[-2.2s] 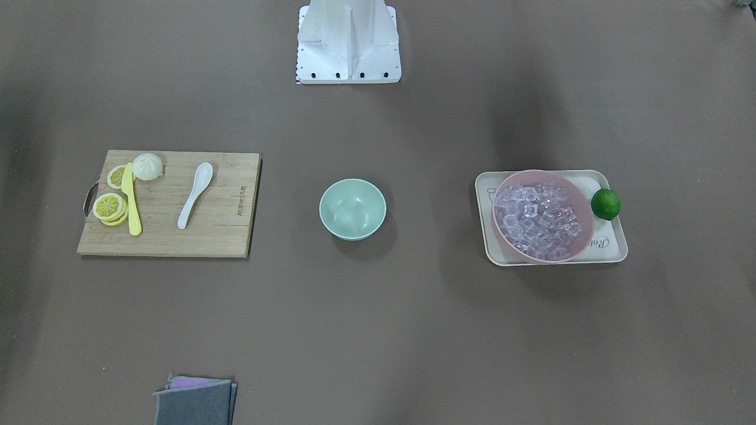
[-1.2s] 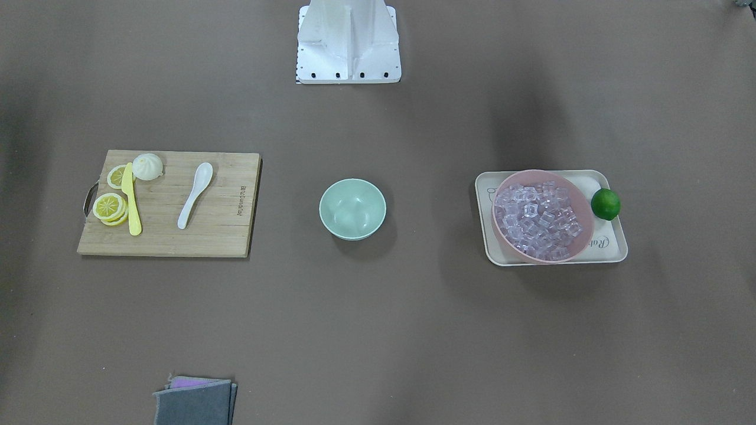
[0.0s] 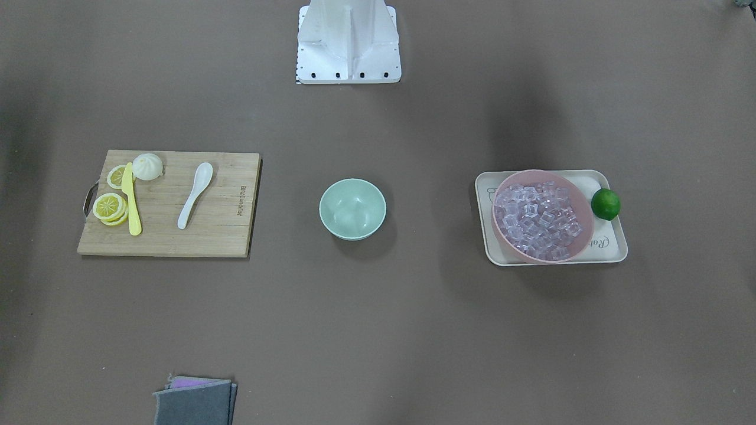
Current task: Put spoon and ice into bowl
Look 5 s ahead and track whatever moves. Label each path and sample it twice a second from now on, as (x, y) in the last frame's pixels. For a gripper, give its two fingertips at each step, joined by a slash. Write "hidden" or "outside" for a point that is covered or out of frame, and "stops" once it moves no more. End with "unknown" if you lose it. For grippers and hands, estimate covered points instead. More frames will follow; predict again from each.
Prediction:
white ceramic spoon: (196, 192) (196, 192) (196, 192) (196, 192) (196, 192) (196, 192) (194, 192) (189, 192) (203, 193) (236, 196) (281, 206)
robot's left gripper: outside outside outside/(733, 136) (702, 164)/(659, 158) (648, 178)/(605, 170) (608, 191)/(565, 182) (597, 194)/(555, 184) (595, 194)/(552, 184) (595, 194)/(552, 184) (597, 196)/(553, 187) (580, 198)/(538, 188)
robot's right gripper: outside outside outside (48, 200)/outside (162, 205)/(122, 208) (192, 202)/(158, 202) (201, 200)/(171, 200) (196, 202)/(178, 202) (192, 201)/(188, 201) (244, 208)/(241, 207) (314, 228)/(311, 227)

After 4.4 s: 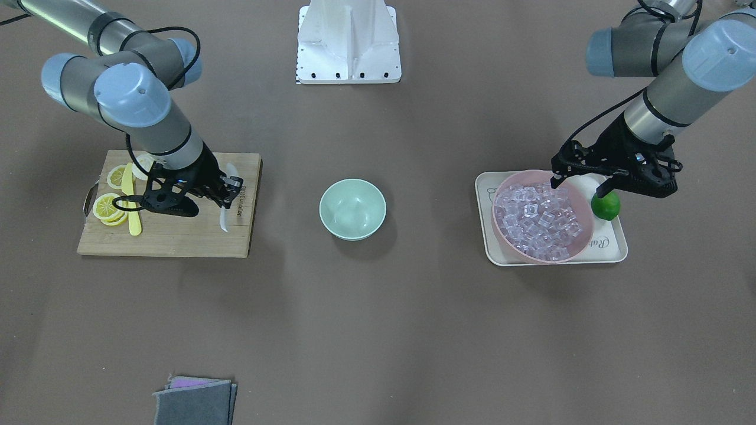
white ceramic spoon: (229, 195) (274, 204) (319, 214) (345, 219) stops
clear ice cube: (530, 210) (530, 210) (530, 210) (530, 210) (530, 210) (530, 210) (530, 210) (530, 210) (530, 209) (509, 207) (461, 205)
robot's left gripper: (597, 196)/(553, 186) (584, 197)/(541, 187) (564, 203)/(524, 193) (557, 207)/(522, 198) (552, 210)/(524, 203) (545, 209)/(522, 203) (545, 210)/(524, 205) (545, 210)/(524, 206) (541, 210)/(522, 206) (530, 208)/(521, 205) (514, 204)/(505, 201)
robot's right gripper: (231, 206)/(228, 205) (307, 226)/(304, 225) (333, 231)/(331, 230) (340, 229)/(338, 227) (336, 230)/(317, 220) (263, 218)/(226, 205) (189, 208)/(149, 199) (152, 208)/(111, 201) (111, 206)/(69, 201) (88, 204)/(45, 201) (52, 201)/(7, 200)

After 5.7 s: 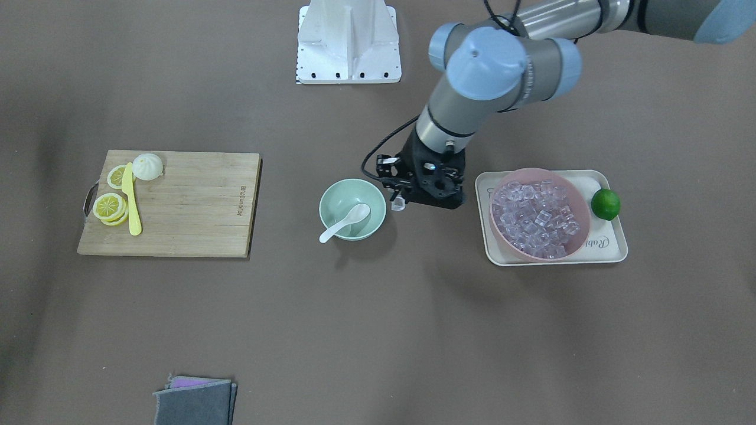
clear ice cube: (398, 203) (372, 202) (360, 202) stops
robot's left gripper: (406, 201)/(396, 199) (363, 201)/(352, 199) (437, 209)/(393, 203) (685, 216)/(629, 208) outside outside outside outside outside outside outside

